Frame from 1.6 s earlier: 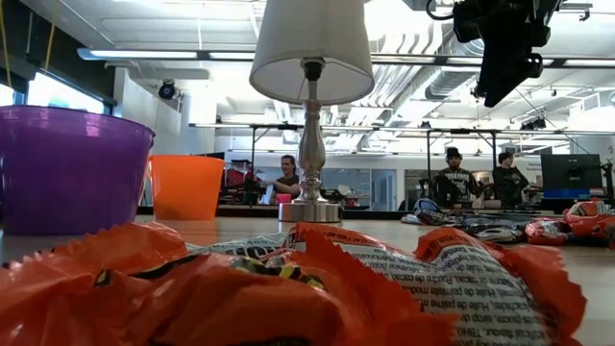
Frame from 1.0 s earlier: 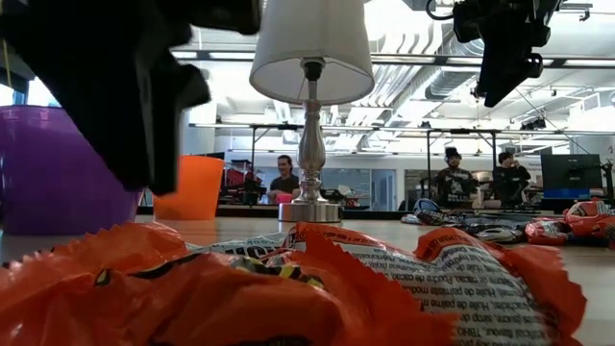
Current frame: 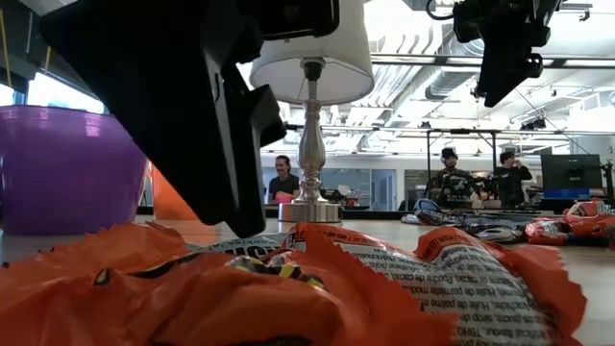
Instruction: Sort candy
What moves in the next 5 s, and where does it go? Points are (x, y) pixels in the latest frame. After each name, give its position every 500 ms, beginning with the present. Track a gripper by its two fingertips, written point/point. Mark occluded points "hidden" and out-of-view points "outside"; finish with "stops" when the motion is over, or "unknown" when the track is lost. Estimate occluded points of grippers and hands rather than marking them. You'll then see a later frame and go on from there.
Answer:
white and blue candy bar: (248, 252) (258, 251) (268, 250) (283, 248) (289, 223) (233, 105) (174, 54) (176, 77) (178, 97) hidden hidden
orange candy packet with white ingredient label: (437, 286) (455, 286) (473, 286) (483, 286) stops
robot's left gripper: (251, 235)/(225, 224) (301, 297)/(287, 288) (330, 282)/(334, 277) (349, 274)/(356, 268) (341, 241)/(341, 241) (252, 45)/(252, 45) (182, 56)/(182, 56) (178, 69)/(178, 69) (188, 106)/(188, 106) (181, 120)/(183, 118) (208, 92)/(208, 87)

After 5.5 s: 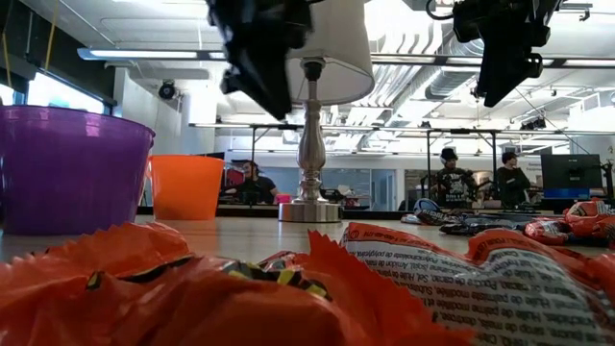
orange candy packet with white ingredient label: (483, 286) (483, 286) (483, 286) (495, 286) (507, 286) (486, 280) (400, 160) (340, 70) hidden hidden hidden
robot's left gripper: (287, 122)/(292, 117) (364, 68)/(373, 45) (415, 65)/(429, 25) (423, 185)/(438, 161) (423, 260)/(449, 253) (400, 319)/(429, 326) (368, 274)/(371, 274) outside outside outside outside

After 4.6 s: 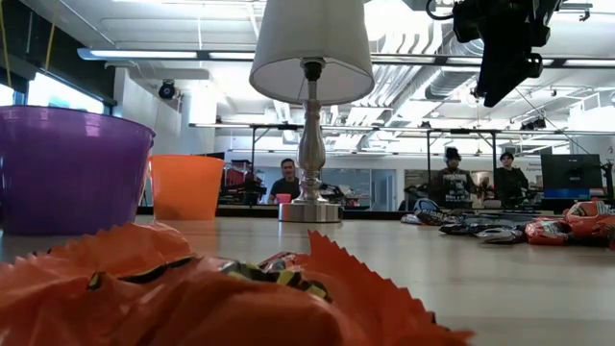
orange Reese's candy packet: (217, 294) (217, 294) (217, 294) (217, 294) (217, 294) (217, 294) (214, 297) (231, 262) (168, 109) hidden hidden
robot's left gripper: outside outside (39, 27)/(9, 19) (125, 80)/(99, 60) outside (299, 193)/(242, 147) outside (275, 284)/(270, 287) (195, 121)/(193, 120) outside outside

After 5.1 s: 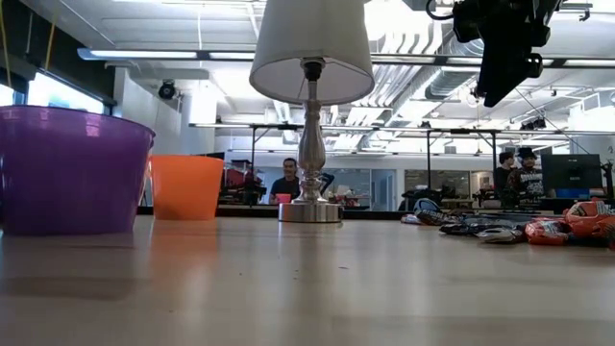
robot's right gripper: (482, 94)/(489, 107) (482, 94)/(489, 107) (482, 94)/(489, 107) (482, 94)/(489, 107) (482, 94)/(489, 107) (482, 94)/(489, 107) (482, 94)/(489, 107) (482, 94)/(489, 107) (482, 94)/(489, 107) (473, 94)/(481, 106) (464, 92)/(475, 106)

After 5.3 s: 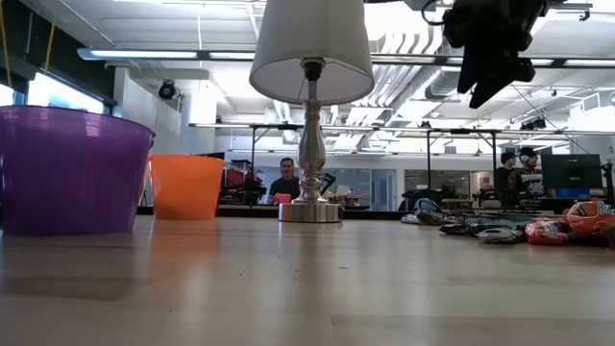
robot's left gripper: outside outside outside (264, 11)/(265, 2) (274, 21)/(274, 9) (262, 29)/(261, 18) (249, 38)/(247, 31) (243, 45)/(240, 40) (230, 47)/(227, 43) (228, 45)/(225, 40) (225, 43)/(222, 37)
robot's right gripper: (461, 95)/(473, 108) (452, 103)/(466, 110) (452, 103)/(466, 110) (520, 125)/(532, 124) (537, 183)/(547, 180) (503, 180)/(519, 184) (511, 197)/(530, 199) (523, 216)/(539, 213) (508, 232)/(527, 231) (510, 232)/(516, 231) (523, 232)/(523, 232)

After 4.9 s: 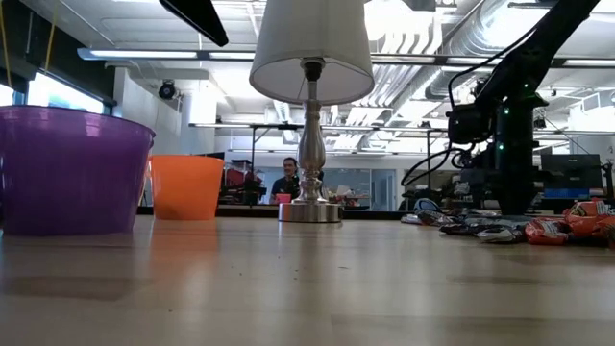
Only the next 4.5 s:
silver and dark candy bar: (502, 215) (513, 211) (486, 175) (457, 123) (428, 70) (422, 43) (417, 16) (420, 8) (415, 4) hidden
robot's left gripper: (226, 44)/(223, 38) (222, 39)/(218, 32) (228, 32)/(227, 27) (258, 2)/outside outside outside outside outside outside outside
robot's right gripper: (519, 232)/(519, 232) (534, 218)/(534, 218) (495, 172)/(495, 172) (437, 80)/(437, 80) (445, 77)/(445, 77) (428, 44)/(428, 44) (430, 36)/(430, 36) (436, 28)/(436, 28) (427, 13)/(427, 13) (419, 6)/(419, 6)

